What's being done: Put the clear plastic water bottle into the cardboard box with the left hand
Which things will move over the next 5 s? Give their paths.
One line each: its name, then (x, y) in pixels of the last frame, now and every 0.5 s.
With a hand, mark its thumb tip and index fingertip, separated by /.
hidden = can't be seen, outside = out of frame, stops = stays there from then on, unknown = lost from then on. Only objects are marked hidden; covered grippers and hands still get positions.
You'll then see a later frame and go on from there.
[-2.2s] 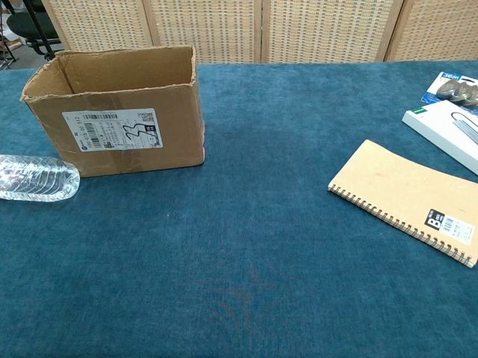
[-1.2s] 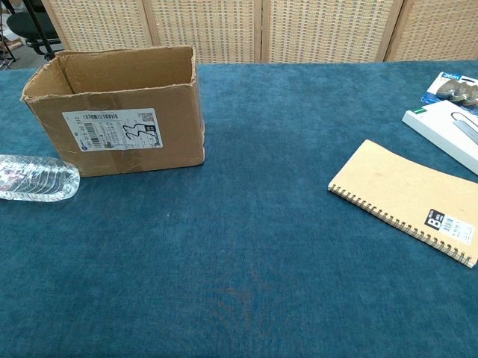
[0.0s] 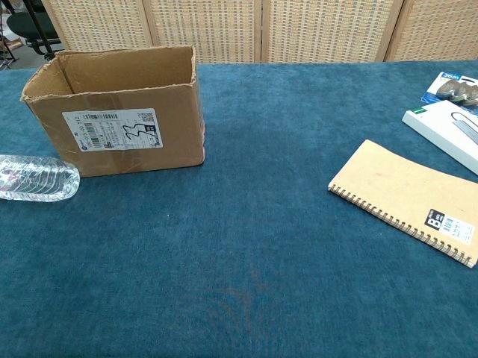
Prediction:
clear plastic water bottle: (27, 177) (27, 177) (27, 177) (27, 177) (28, 177) (30, 170) (36, 146) (43, 113) (40, 116) (44, 78) (90, 51)
open cardboard box: (121, 111) (121, 111) (121, 111) (121, 111) (121, 110) (122, 110) (131, 106) (147, 98) (151, 110) (150, 114) (150, 114)
left robot hand: outside outside (0, 198)/(27, 135) (6, 195)/(33, 149) (13, 191)/(33, 158) (17, 183)/(33, 151) (24, 160)/(40, 123) (32, 129)/(49, 87) (22, 132)/(46, 88) (22, 98)/(44, 45) (76, 67)/(94, 19)

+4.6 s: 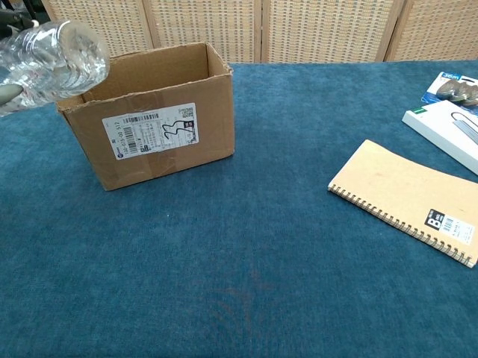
clear plastic water bottle: (45, 69) (101, 46) (153, 36) (178, 42) (171, 45) (166, 47) (165, 60) (170, 75) (184, 77) (193, 77) (198, 78)
left robot hand: (22, 89)/(44, 34) (90, 62)/(106, 15) (149, 49)/(163, 8) (170, 59)/(189, 23) (160, 62)/(184, 30) (155, 62)/(177, 17) (148, 72)/(169, 5) (137, 64)/(157, 0) (41, 101)/(83, 28) outside outside

